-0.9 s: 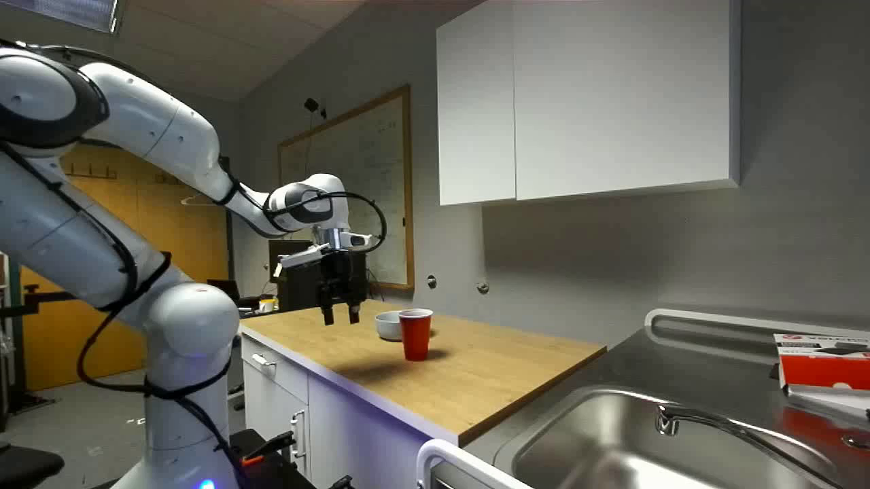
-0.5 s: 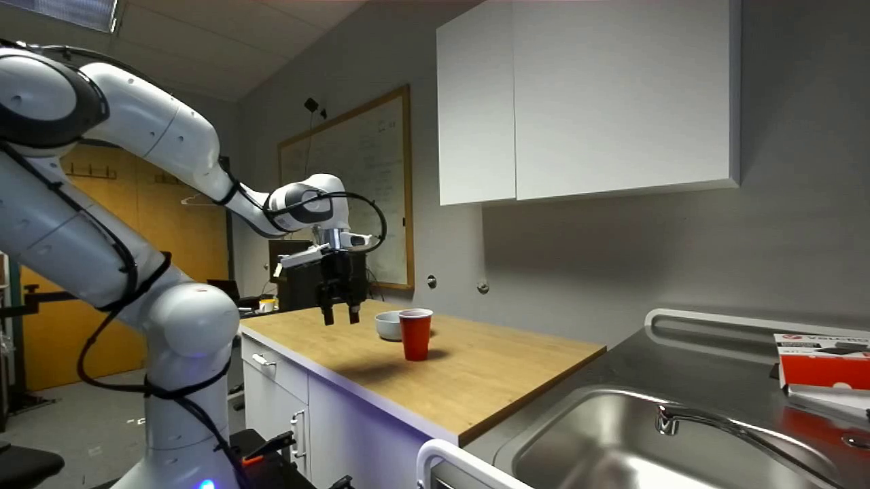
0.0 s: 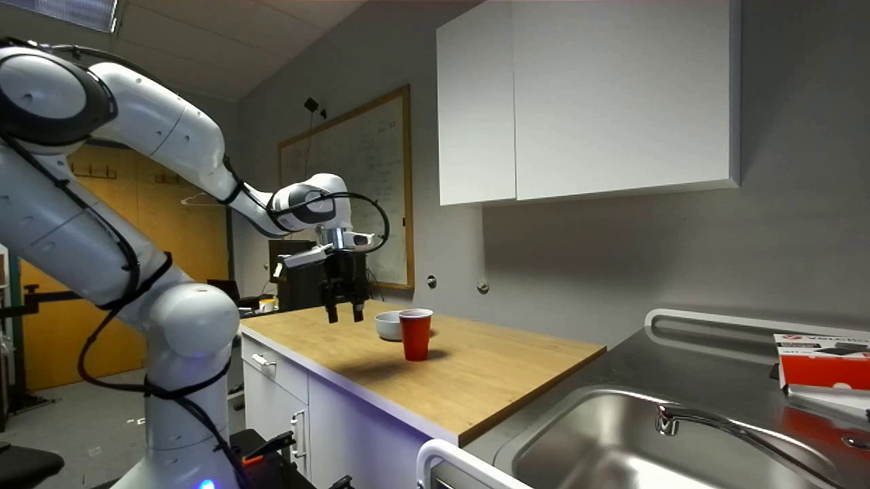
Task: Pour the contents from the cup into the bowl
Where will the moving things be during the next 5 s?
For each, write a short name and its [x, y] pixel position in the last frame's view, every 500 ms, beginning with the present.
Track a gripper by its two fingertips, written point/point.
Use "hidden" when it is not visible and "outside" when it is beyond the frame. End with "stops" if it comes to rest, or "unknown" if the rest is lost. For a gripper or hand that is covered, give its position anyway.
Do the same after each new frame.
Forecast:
red plastic cup: [416, 334] [416, 334] [416, 334] [416, 334] [416, 334] [413, 333] [411, 329] [411, 310] [411, 291] [413, 277] [414, 278]
gripper: [360, 321]/[336, 323] [382, 304]/[361, 305] [411, 295]/[394, 293] [427, 317]/[413, 311] [426, 342]/[417, 336] [424, 337]/[423, 336] [416, 329]/[416, 329] [391, 299]/[391, 299] [391, 270]/[391, 270] [418, 273]/[418, 273] [416, 270]/[416, 271]

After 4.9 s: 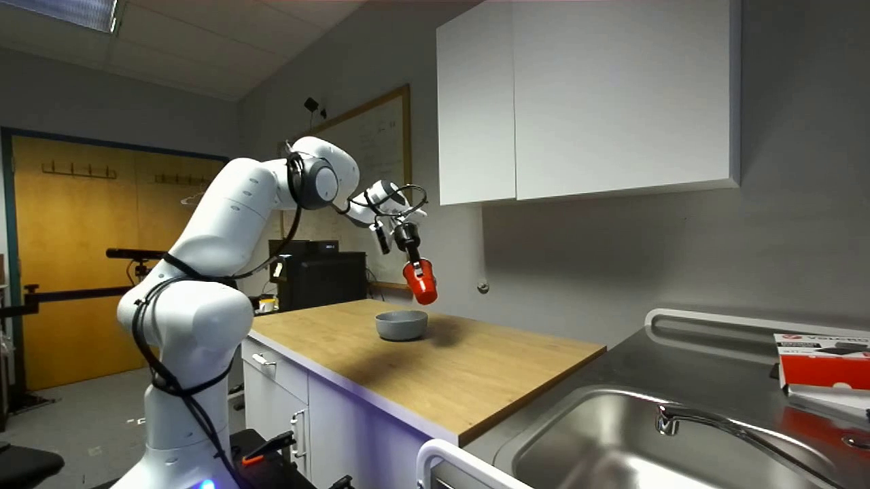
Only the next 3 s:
red plastic cup: [420, 281] [400, 268] [403, 261] [404, 254] [403, 248] [405, 240] [404, 235]
gripper: [421, 275]/[421, 275] [397, 260]/[397, 261] [400, 248]/[400, 248] [396, 246]/[396, 247] [395, 238]/[395, 238] [395, 230]/[395, 230] [394, 226]/[394, 226]

